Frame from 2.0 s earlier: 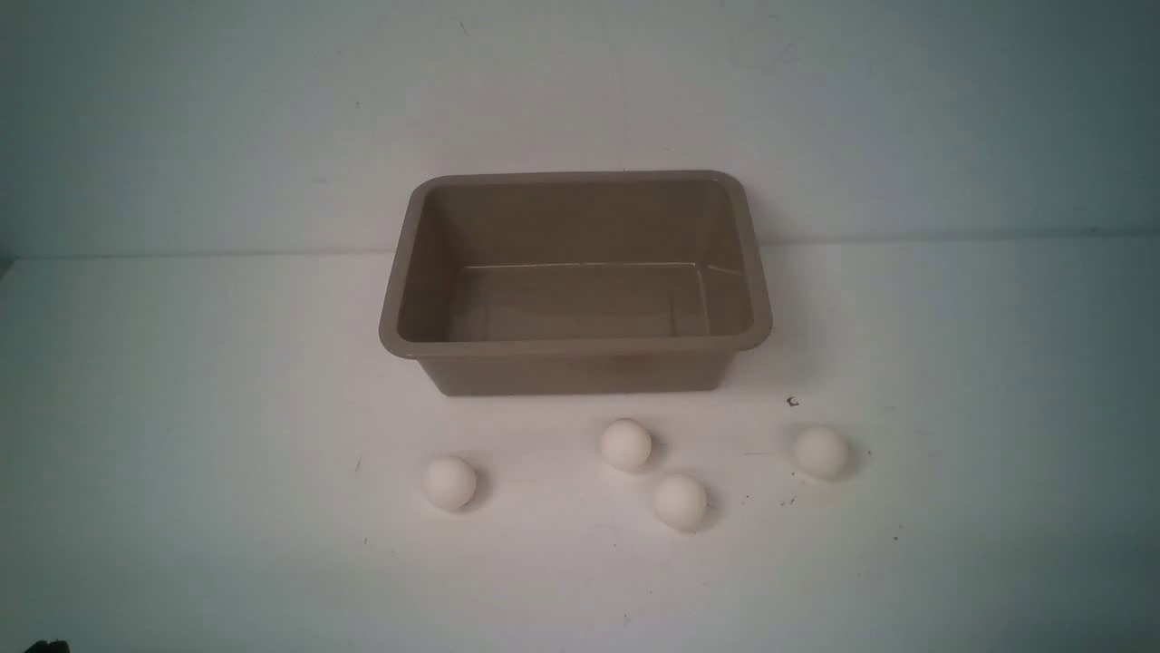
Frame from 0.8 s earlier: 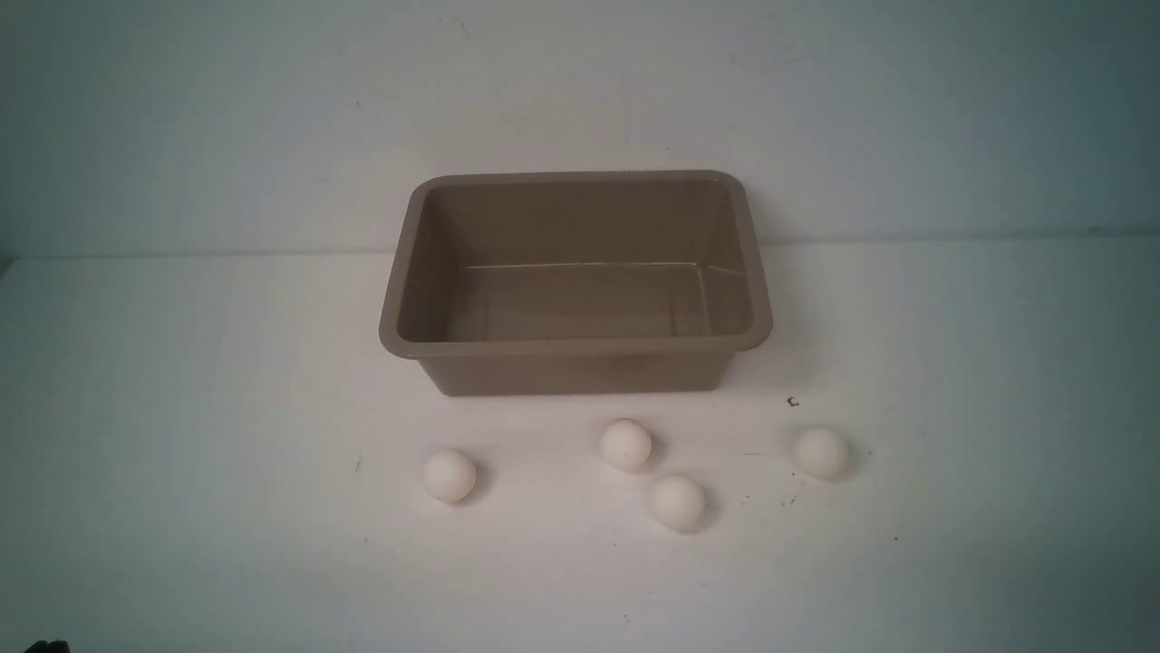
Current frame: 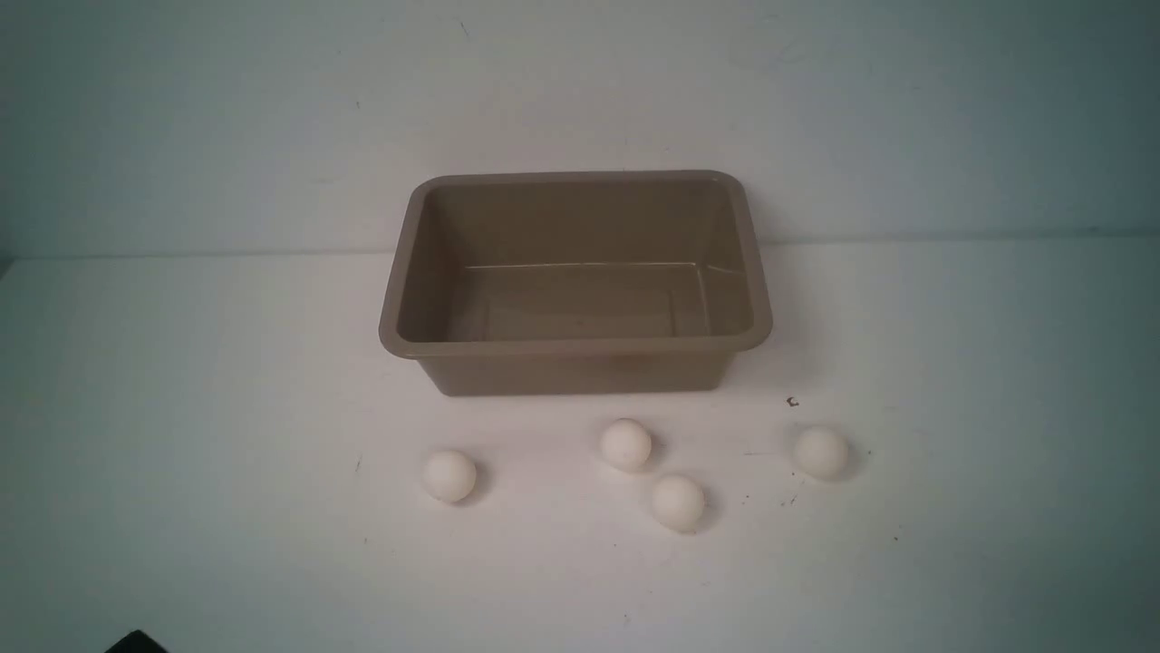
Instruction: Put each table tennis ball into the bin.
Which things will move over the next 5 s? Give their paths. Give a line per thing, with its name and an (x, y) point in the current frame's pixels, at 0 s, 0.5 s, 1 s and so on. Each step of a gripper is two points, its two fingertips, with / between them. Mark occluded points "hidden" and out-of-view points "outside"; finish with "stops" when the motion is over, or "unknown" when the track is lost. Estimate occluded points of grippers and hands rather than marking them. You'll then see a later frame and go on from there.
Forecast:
white table tennis ball: (821, 453) (821, 453) (821, 453) (821, 453) (821, 453) (821, 453) (821, 453) (830, 442) (832, 378) (786, 196) (728, 250)
robot's left gripper: outside (127, 594)/(127, 594) (156, 466)/(156, 466) (258, 386)/(258, 386) (311, 460)/(312, 461) (306, 461)/(309, 463) stops
robot's right gripper: outside outside outside (986, 413)/(987, 413) (871, 354)/(874, 352) (801, 433)/(858, 396) (789, 429)/(851, 401) (780, 471)/(838, 443) (809, 417)/(849, 396) (732, 213)/(775, 197) (673, 281)/(710, 266)

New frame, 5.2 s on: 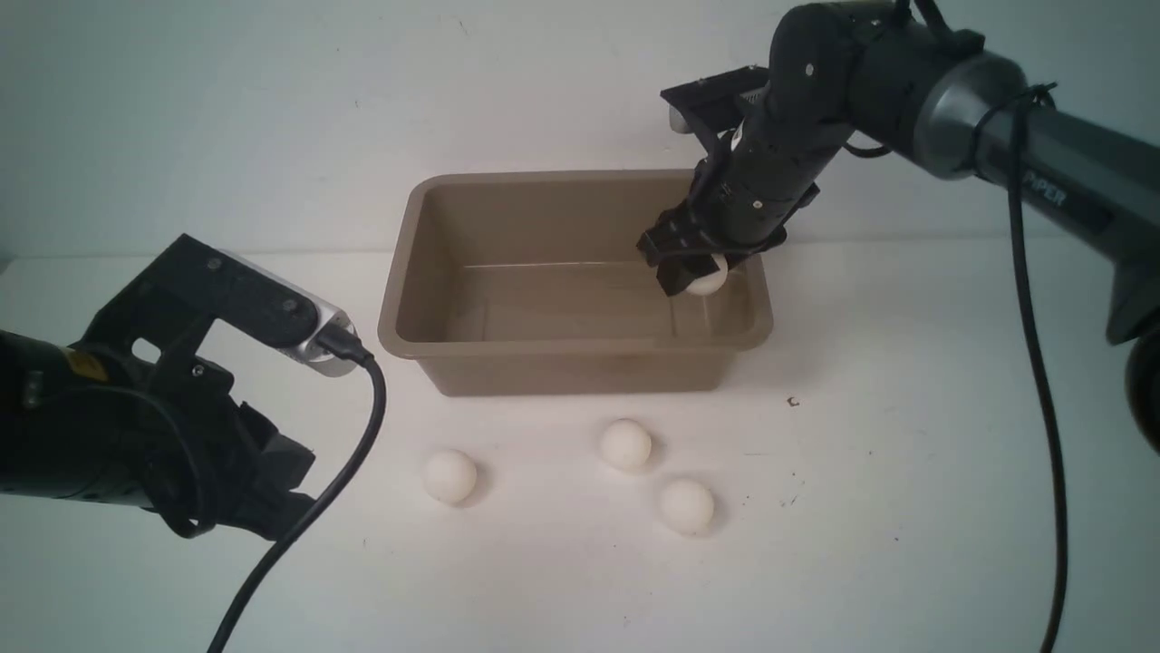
white table tennis ball: (705, 272) (658, 318) (609, 355) (556, 354) (505, 357) (502, 360) (533, 357) (549, 355) (541, 355) (534, 355) (527, 355)
white table tennis ball: (685, 506) (688, 503) (691, 501) (692, 504) (691, 501) (692, 502) (695, 500) (693, 435) (684, 288) hidden hidden
robot's right gripper: (666, 283)/(704, 267) (698, 205)/(751, 182) (792, 348)/(850, 321) (678, 486)/(725, 438) (655, 490)/(699, 443) (652, 507)/(694, 463) (669, 511)/(708, 474) (677, 501)/(713, 467) (655, 254)/(693, 219) (640, 294)/(683, 257) (653, 237)/(715, 197)

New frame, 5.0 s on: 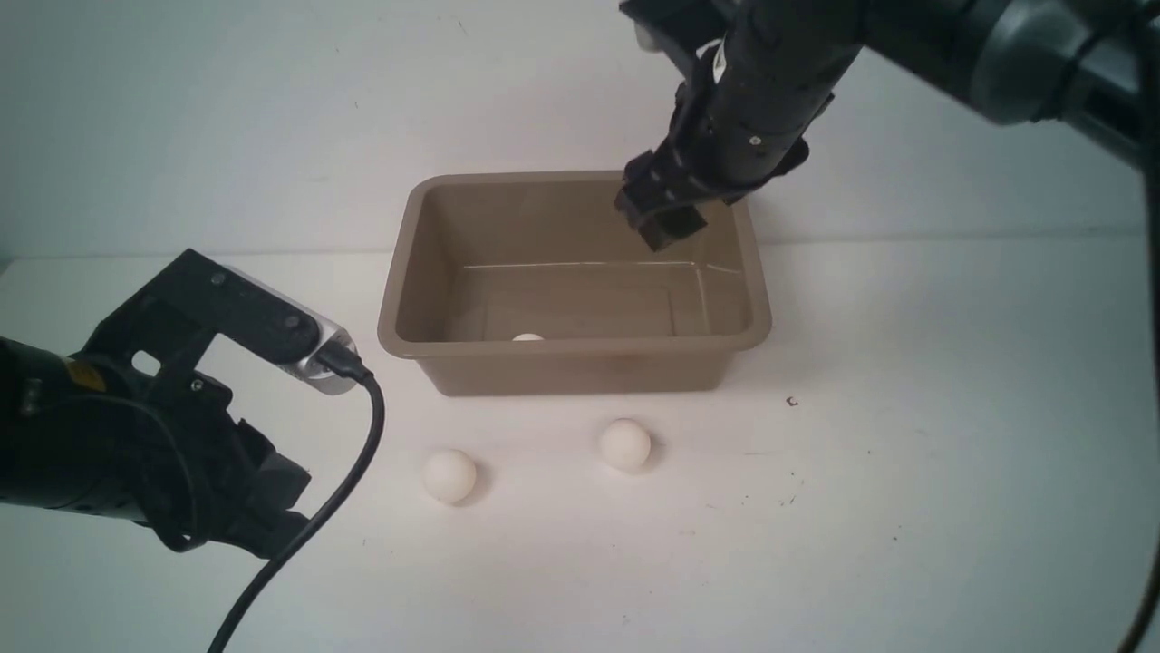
white table tennis ball: hidden hidden hidden hidden hidden hidden hidden hidden (620, 352) (598, 346) (565, 332)
white table tennis ball: (625, 444) (625, 444) (625, 444) (625, 444) (625, 444) (626, 444) (627, 443) (575, 475) (630, 258) (666, 212) (684, 267)
robot's left gripper: (294, 486)/(298, 489) (294, 486)/(298, 489) (293, 486)/(298, 489) (293, 486)/(297, 489) (293, 486)/(297, 489) (293, 486)/(297, 489) (293, 486)/(298, 489) (293, 483)/(298, 486) (322, 460)/(330, 464) (387, 454)/(437, 481) (401, 435)/(459, 466)
robot's right gripper: (653, 237)/(715, 197) (600, 336)/(666, 299) (578, 355)/(651, 329) (604, 428)/(671, 398) (588, 449)/(652, 421) (589, 449)/(650, 421) (602, 460)/(645, 439) (544, 496)/(586, 472) (544, 194)/(589, 164) (624, 193)/(673, 172) (604, 213)/(658, 190)

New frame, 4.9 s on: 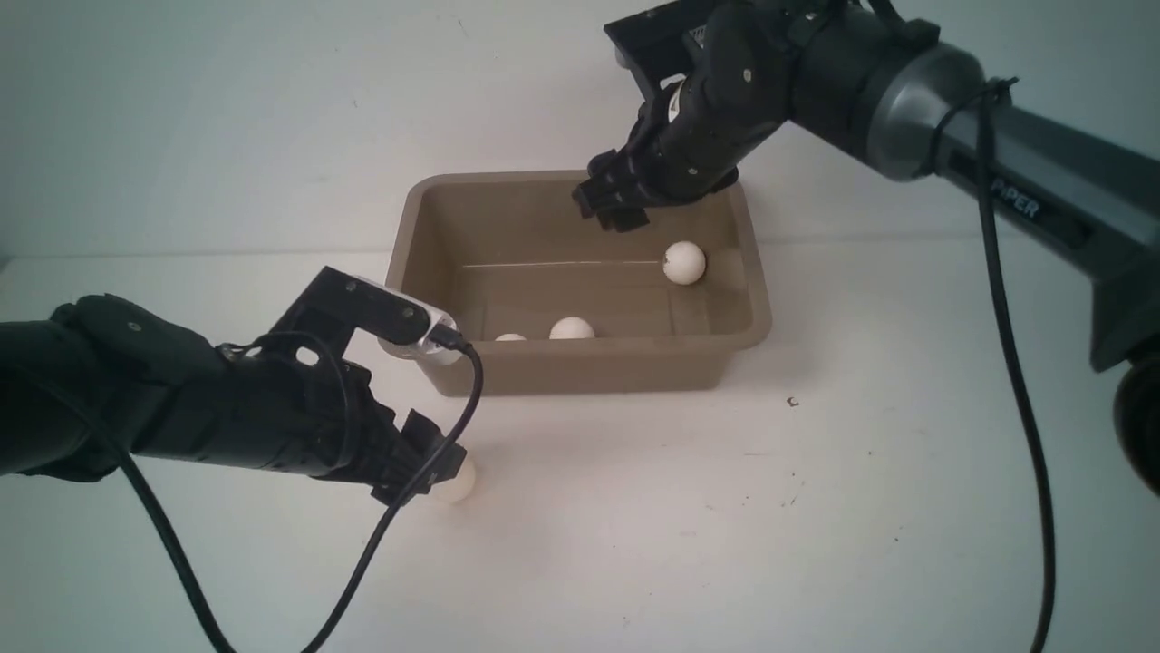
white table tennis ball: (509, 355) hidden hidden (544, 357) (538, 355) (525, 355) (533, 355) stops
white table tennis ball: (571, 339) (552, 312) (543, 291) (556, 286) (580, 289) (606, 291) (625, 293) (631, 290) stops
white table tennis ball: (449, 475) (449, 475) (449, 475) (454, 483) (464, 450) (462, 308) (468, 286) (464, 323) (457, 359) hidden hidden
robot's left gripper: (399, 426)/(457, 457) (422, 432)/(477, 460) (426, 451)/(480, 477) (455, 459)/(488, 472) (465, 457)/(497, 471) (460, 231)/(497, 244) (473, 274)/(507, 286) (466, 250)/(514, 270) (449, 92)/(450, 93) (258, 197)/(258, 197) (209, 324)/(209, 324)
robot's right gripper: (604, 211)/(658, 188) (611, 212)/(665, 188) (641, 134)/(700, 106) (721, 84)/(786, 56) outside (1121, 124)/(1121, 124) (1158, 219)/(1158, 219) (1150, 242)/(1151, 242) (1110, 265)/(1111, 265) (1054, 391)/(1055, 391) (1041, 389)/(1041, 389)

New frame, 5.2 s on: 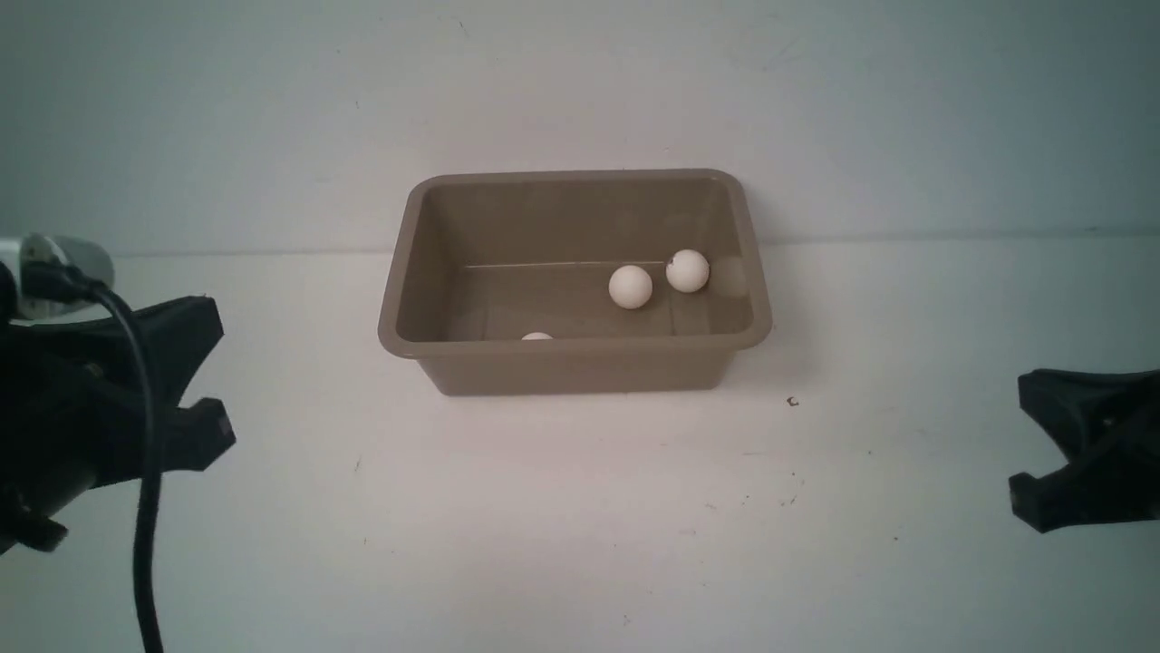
robot's left gripper: (202, 306)/(202, 306) outside outside outside (13, 602)/(13, 602) (27, 649)/(27, 649) stops
robot's right gripper: (1041, 389)/(1041, 389) (1041, 390)/(1041, 389) (1041, 392)/(1041, 392) (1041, 392)/(1041, 392) (1041, 392)/(1041, 392) (1041, 392)/(1041, 392) (1041, 392)/(1041, 392) outside outside outside outside

